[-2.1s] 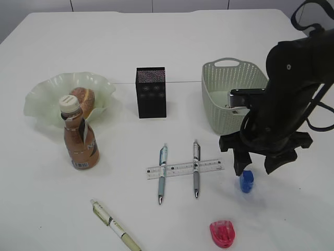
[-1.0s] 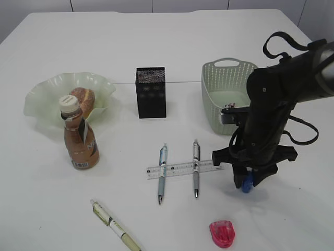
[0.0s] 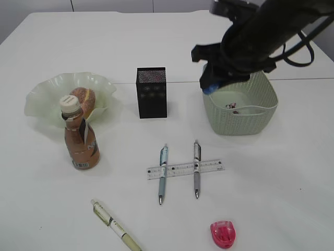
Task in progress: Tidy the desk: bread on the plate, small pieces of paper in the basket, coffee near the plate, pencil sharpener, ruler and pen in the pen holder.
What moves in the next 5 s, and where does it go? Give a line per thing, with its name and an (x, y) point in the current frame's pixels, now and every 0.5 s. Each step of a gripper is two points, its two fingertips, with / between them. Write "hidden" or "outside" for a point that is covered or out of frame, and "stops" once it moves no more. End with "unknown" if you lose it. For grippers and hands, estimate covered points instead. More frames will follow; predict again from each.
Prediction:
blue pencil sharpener: (210, 85) (186, 78) (162, 70) hidden hidden hidden hidden hidden hidden hidden hidden
robot's right gripper: (203, 85)/(211, 86) (172, 57)/(178, 60) (153, 65)/(159, 68) (150, 62)/(157, 66) (148, 62)/(159, 68) (181, 66)/(196, 69) (234, 88)/(252, 87) (239, 200)/(259, 192) (221, 225)/(243, 218) (208, 231)/(236, 224) (207, 240)/(236, 232)

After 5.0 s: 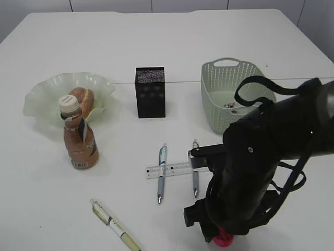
pink pencil sharpener: (222, 233) (222, 234) (221, 231) (211, 191) (191, 112) (174, 66) (160, 62) (158, 64) hidden hidden hidden
robot's right gripper: (208, 240)/(237, 233) (205, 241)/(233, 234) (210, 240)/(227, 236) (197, 190)/(213, 185) (180, 78)/(193, 81) (163, 56)/(172, 60) (152, 56)/(160, 59) (151, 60)/(160, 63) (150, 60)/(160, 65) (152, 61)/(164, 67) (161, 74)/(177, 73)

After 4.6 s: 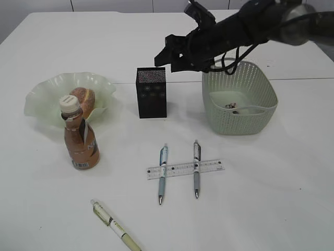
clear plastic ruler: (185, 169) (185, 169) (185, 169) (185, 169) (185, 169) (185, 169) (186, 169) (187, 167) (184, 159) (175, 118) (177, 48)
robot's right gripper: (157, 62)/(170, 67) (163, 74)/(179, 72) (187, 120)/(204, 115) (185, 133)/(190, 119) (181, 163)/(180, 146) (181, 171)/(180, 155) (181, 177)/(180, 161) (183, 175)/(182, 162) (182, 175)/(182, 165) (167, 129)/(170, 121) (170, 39)/(174, 36)

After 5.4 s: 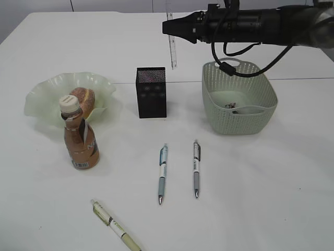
clear plastic ruler: (171, 31) (162, 22) (157, 22) (159, 23) (154, 35) (149, 52) (148, 68) (147, 76) stops
robot's right gripper: (164, 27)/(168, 26) (155, 19)/(159, 17) (152, 17)/(157, 16) (153, 19)/(159, 18) (148, 33)/(153, 31) (142, 48)/(148, 45) (141, 48)/(149, 45) (153, 32)/(164, 32) (183, 30)/(200, 30) (171, 89)/(190, 87) (185, 138)/(200, 138)

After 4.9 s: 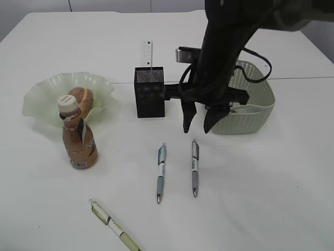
grey and white pen: (196, 168) (196, 168) (196, 168) (196, 168) (196, 168) (196, 168) (196, 168) (195, 168) (193, 164) (184, 162) (178, 161)
robot's right gripper: (184, 129)/(201, 130) (184, 153)/(200, 154) (186, 160)/(205, 161) (181, 152)/(199, 153) (182, 157)/(199, 158) (183, 158)/(200, 159) (187, 159)/(198, 159) (191, 159)/(194, 159) (190, 153)/(192, 153) (172, 124)/(172, 124) (164, 136)/(183, 137)

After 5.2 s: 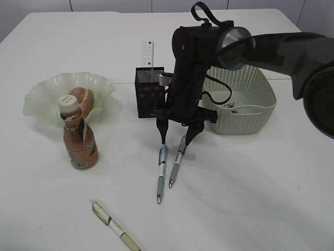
grey and white pen: (178, 161) (178, 161) (181, 161) (181, 161) (172, 141) (163, 100) (165, 57) (150, 45) (153, 40) (153, 58) (148, 72)
robot's right gripper: (164, 141)/(184, 142) (168, 149)/(188, 151) (177, 149)/(185, 150) (179, 149)/(183, 149) (171, 135)/(174, 135) (155, 81)/(159, 81) (160, 39)/(163, 41) (147, 30)/(149, 31) (151, 22)/(154, 22) (150, 45)/(153, 46) (146, 45)/(154, 47)

